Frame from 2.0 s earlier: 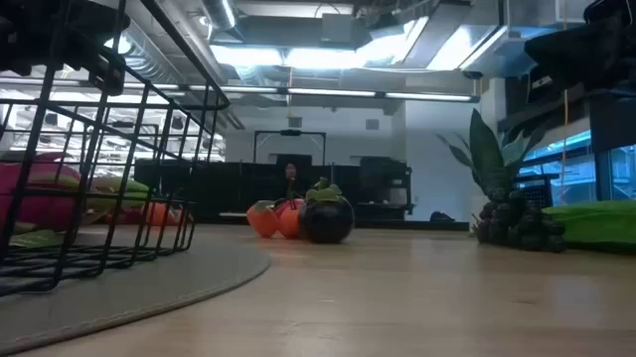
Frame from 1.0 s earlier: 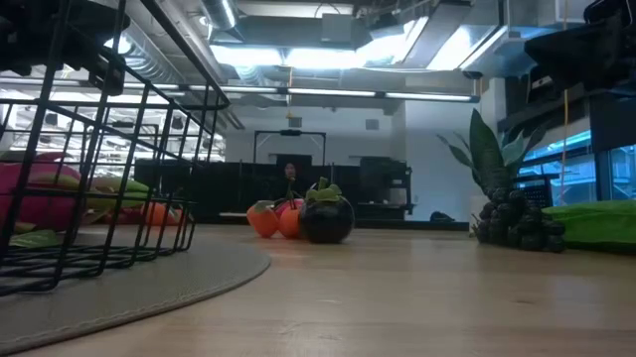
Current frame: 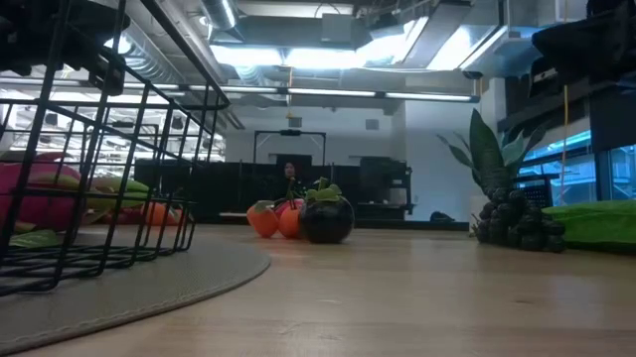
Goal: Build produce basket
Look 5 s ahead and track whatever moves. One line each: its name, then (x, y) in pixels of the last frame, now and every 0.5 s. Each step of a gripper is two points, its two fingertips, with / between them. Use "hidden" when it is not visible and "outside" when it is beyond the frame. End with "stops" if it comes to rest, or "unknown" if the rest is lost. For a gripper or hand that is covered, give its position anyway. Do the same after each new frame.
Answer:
robot's left gripper: (127, 25)/(127, 25) (128, 25)/(127, 25) (128, 25)/(128, 25) (129, 5)/(129, 5) (141, 7)/(141, 7) (145, 12)/(145, 12) (145, 12)/(145, 12) (145, 11)/(145, 11) (147, 13)/(147, 13) (151, 29)/(149, 15) (139, 95)/(137, 89)
robot's right gripper: (535, 37)/(535, 37) (494, 36)/(494, 36) (476, 51)/(476, 51) (459, 40)/(459, 40) (470, 53)/(470, 53) (486, 53)/(486, 55) (474, 60)/(478, 77) (432, 32)/(432, 49) (445, 18)/(443, 36) stops

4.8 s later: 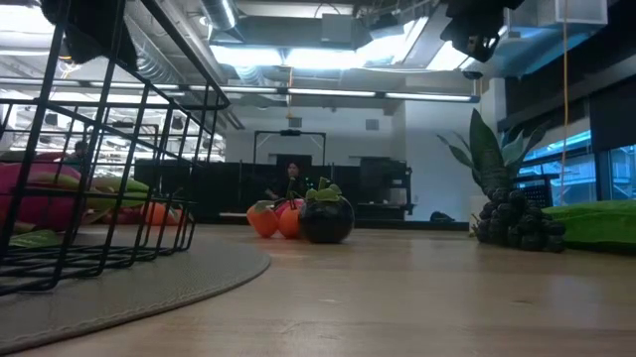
green leafy vegetable: (586, 224) (586, 224) (586, 224) (586, 224) (586, 224) (586, 224) (586, 224) (582, 223) (579, 223) (562, 210) (491, 163)
dark grape bunch: (518, 223) (518, 223) (518, 223) (518, 223) (518, 223) (518, 223) (518, 223) (517, 223) (516, 223) (510, 222) (505, 222)
robot's left gripper: (142, 75)/(141, 67) (128, 115)/(126, 111) (121, 138)/(117, 136) (128, 154)/(126, 152) (138, 149)/(137, 146) (166, 131)/(164, 127) (170, 126)/(167, 121) stops
robot's right gripper: (446, 17)/(442, 35) (447, 18)/(442, 35) (447, 18)/(442, 35) (448, 18)/(442, 35) (461, 90)/(470, 99) (504, 166)/(516, 164) (496, 203)/(507, 201) (500, 227)/(512, 225) (517, 238)/(518, 238) (471, 198)/(471, 198) (440, 121)/(440, 121)

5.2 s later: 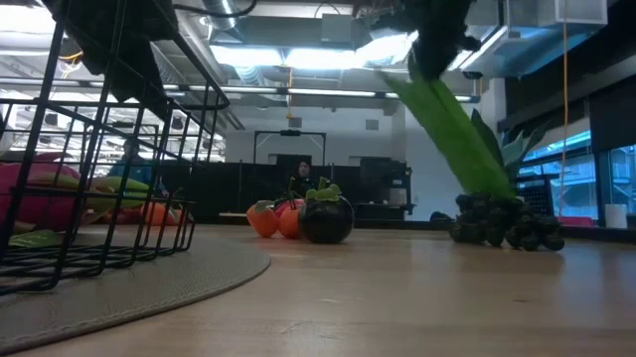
green leafy vegetable: (453, 139) (376, 62) (301, 39) (242, 31) (193, 34) (149, 40) (126, 66) (119, 111) (129, 115) stops
robot's left gripper: (175, 121)/(173, 115) (183, 79)/(181, 70) (166, 33)/(162, 21) (160, 24)/(154, 14) (155, 21)/(148, 9) (141, 15)/(131, 2) (130, 13)/outside outside (90, 7)/outside (95, 10)/outside outside
robot's right gripper: (422, 90)/(422, 90) (358, 6)/(358, 6) outside outside outside outside outside outside outside outside outside

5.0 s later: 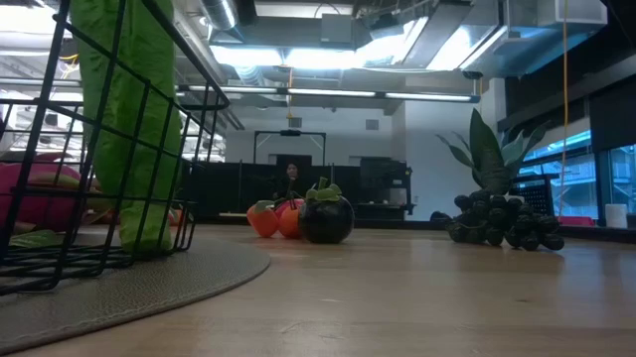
green leafy vegetable: (129, 113) (96, 77) (108, 109) (112, 109) (113, 109) (114, 109) (116, 109) (121, 111) (133, 113) (154, 111) (172, 109)
robot's left gripper: outside outside outside outside (73, 31)/(54, 13) (119, 33)/(102, 15) (142, 33)/(127, 15) (149, 39)/(134, 22) (178, 43)/(165, 28) (231, 43)/(223, 31) (205, 37)/(199, 30)

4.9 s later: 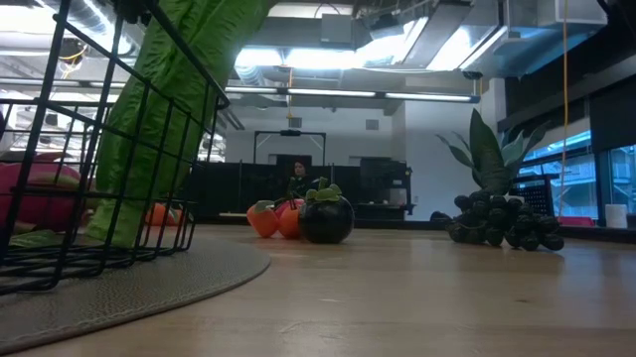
pink dragon fruit: (48, 195) (48, 195) (48, 195) (47, 195) (46, 195) (49, 190) (67, 153) (90, 59) hidden (22, 8) (30, 26)
black wire basket: (99, 154) (99, 154) (99, 154) (102, 149) (107, 137) (101, 146) (96, 151) stops
robot's left gripper: (212, 34)/(206, 26) (143, 98)/(137, 93) (128, 149)/(121, 146) (129, 184)/(124, 185) (124, 196)/(119, 195) (117, 192)/(117, 192) (143, 127)/(143, 127) (153, 18)/(153, 18) outside outside outside

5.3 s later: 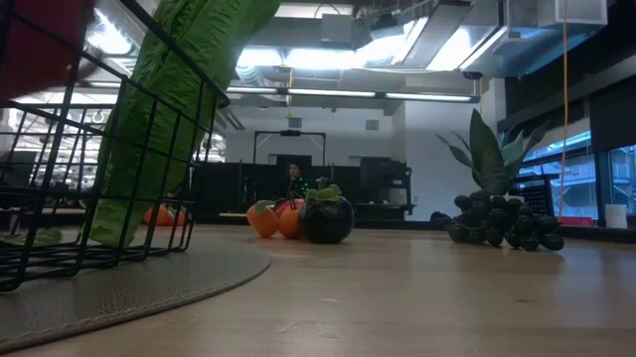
pink dragon fruit: (36, 40) (47, 67) (42, 127) (42, 141) stops
robot's left gripper: outside outside outside outside outside outside (180, 37)/(180, 30) (172, 100)/(174, 95) (198, 128)/(202, 125) (224, 120)/(228, 116) (218, 119)/(220, 115)
robot's right gripper: outside outside outside outside outside outside outside outside (395, 2)/(396, 11) (397, 89)/(392, 96) (474, 20)/(463, 39)

